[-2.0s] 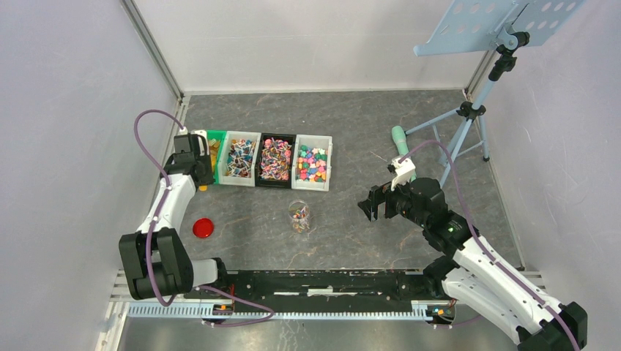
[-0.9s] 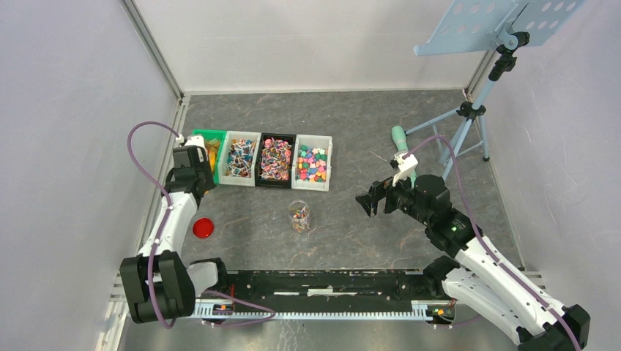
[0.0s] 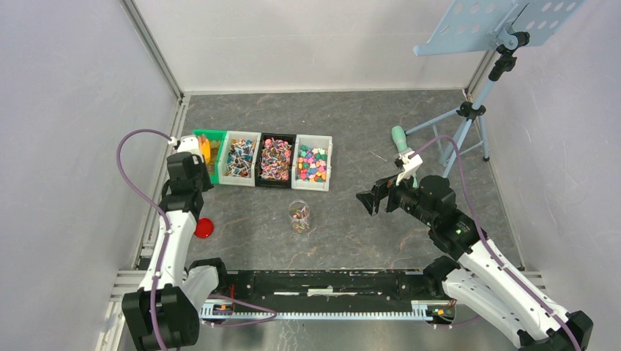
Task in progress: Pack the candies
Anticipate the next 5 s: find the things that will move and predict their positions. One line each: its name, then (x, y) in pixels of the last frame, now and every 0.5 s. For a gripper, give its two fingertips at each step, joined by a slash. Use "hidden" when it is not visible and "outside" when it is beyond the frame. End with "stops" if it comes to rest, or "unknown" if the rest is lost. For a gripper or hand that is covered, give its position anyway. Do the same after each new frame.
yellow plastic scoop: (202, 160) (204, 148) (203, 137) (227, 142) (253, 148) (266, 166) (268, 184) (269, 196) (272, 209) (273, 214) (272, 217)
robot's left gripper: (198, 176)/(204, 175) (201, 171)/(207, 170) (201, 163)/(207, 163) (206, 152)/(213, 152) (237, 166)/(242, 167) (255, 187)/(260, 189) (254, 199)/(259, 201) (250, 218)/(255, 220) (249, 223)/(254, 225) (251, 225)/(256, 227) (252, 228)/(256, 230)
robot's right gripper: (357, 194)/(379, 181) (359, 192)/(382, 180) (356, 190)/(379, 178) (362, 184)/(387, 172) (368, 180)/(395, 168) (369, 179)/(396, 168) stops

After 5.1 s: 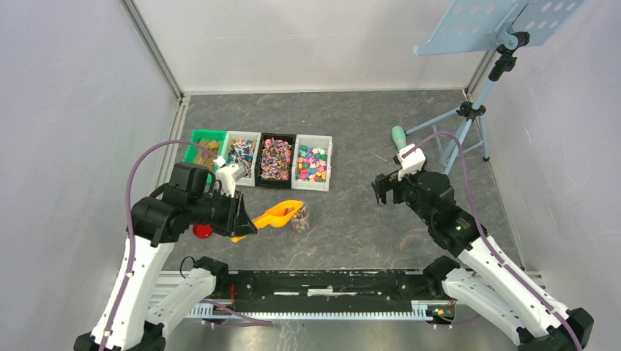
yellow plastic scoop: (272, 218) (269, 217) (268, 217) (268, 216) (270, 217) (271, 217) (269, 214) (271, 211) (272, 207) (272, 205) (270, 196)
robot's left gripper: (252, 228)/(257, 229) (251, 226)/(256, 227) (251, 225)/(256, 226) (251, 223)/(256, 225) (254, 224)/(259, 226) (255, 222)/(260, 223) (253, 218)/(259, 219) (255, 215)/(261, 217) (256, 212)/(261, 214) (258, 211)/(264, 213) (254, 203)/(259, 205)
robot's right gripper: (373, 182)/(400, 169) (373, 185)/(399, 172) (372, 186)/(399, 174) (372, 190)/(398, 178) stops

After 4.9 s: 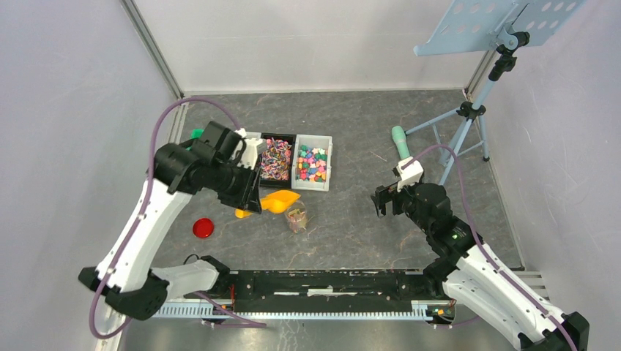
yellow plastic scoop: (271, 204) (268, 171) (255, 158) (220, 158) (201, 165) (202, 169) (204, 167) (205, 163) (208, 165) stops
robot's left gripper: (255, 209)/(260, 210) (249, 190)/(254, 193) (237, 175)/(243, 178) (210, 173)/(217, 174) (194, 177)/(200, 177) (193, 180)/(199, 179) (195, 177)/(201, 177) (197, 174)/(203, 173) (202, 178)/(207, 178) stops

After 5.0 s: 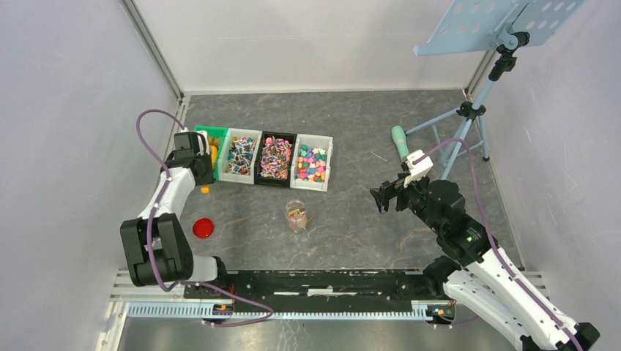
yellow plastic scoop: (209, 167) (208, 164) (200, 151) (206, 136) (237, 152) (246, 163) (251, 186) (256, 199) (262, 210) (266, 210) (270, 215)
robot's left gripper: (205, 181)/(210, 180) (204, 181)/(209, 180) (197, 173)/(203, 172) (200, 162)/(206, 161) (228, 177)/(234, 177) (236, 185)/(241, 186) (239, 207)/(244, 208) (242, 218)/(247, 219) (246, 227)/(251, 228) (248, 222)/(253, 224) (252, 230)/(257, 232)

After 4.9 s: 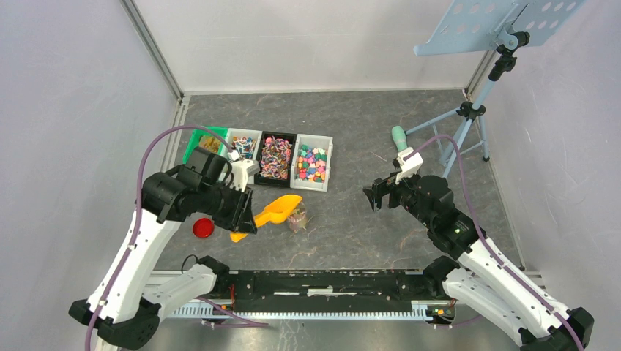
robot's left gripper: (251, 228)/(256, 230) (250, 231)/(255, 233) (251, 223)/(256, 225) (254, 221)/(259, 224) (254, 223)/(259, 226) (254, 227)/(259, 229) (258, 218)/(264, 220) (254, 226)/(259, 228) (253, 231)/(258, 233) (255, 226)/(260, 228) (254, 221)/(260, 223)
robot's right gripper: (364, 188)/(390, 174) (365, 188)/(391, 174) (366, 187)/(392, 173) (367, 187)/(393, 174) (367, 189)/(392, 175) (365, 193)/(390, 179) (364, 192)/(388, 179) (351, 191)/(364, 183) (318, 192)/(318, 192) (292, 198)/(292, 198) (287, 202)/(287, 202)

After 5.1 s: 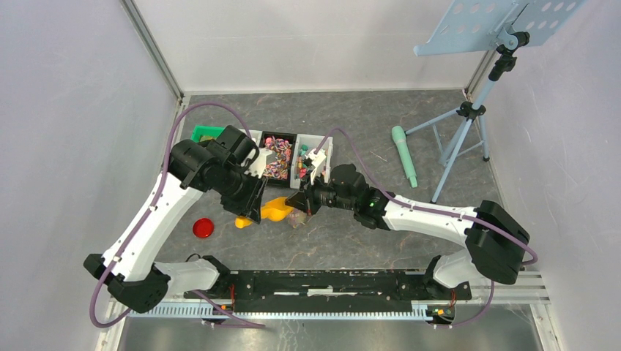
yellow plastic scoop: (268, 211) (262, 203) (251, 182) (220, 160) (196, 157) (194, 159) (196, 160) (199, 162) (202, 160) (205, 159) (207, 159)
robot's left gripper: (253, 218)/(259, 220) (251, 209)/(257, 212) (234, 191)/(240, 193) (216, 162)/(223, 163) (184, 163)/(191, 163) (188, 164)/(194, 163) (187, 163)/(193, 163) (191, 166)/(197, 166) (194, 163)/(199, 162) (200, 169)/(206, 168) (202, 169)/(208, 168)
robot's right gripper: (286, 202)/(286, 202) (284, 199)/(284, 199) (300, 176)/(315, 162) (344, 186)/(368, 167) (359, 193)/(385, 174) (363, 190)/(390, 171) (360, 189)/(386, 169) (354, 193)/(378, 172) (349, 189)/(373, 169) stops

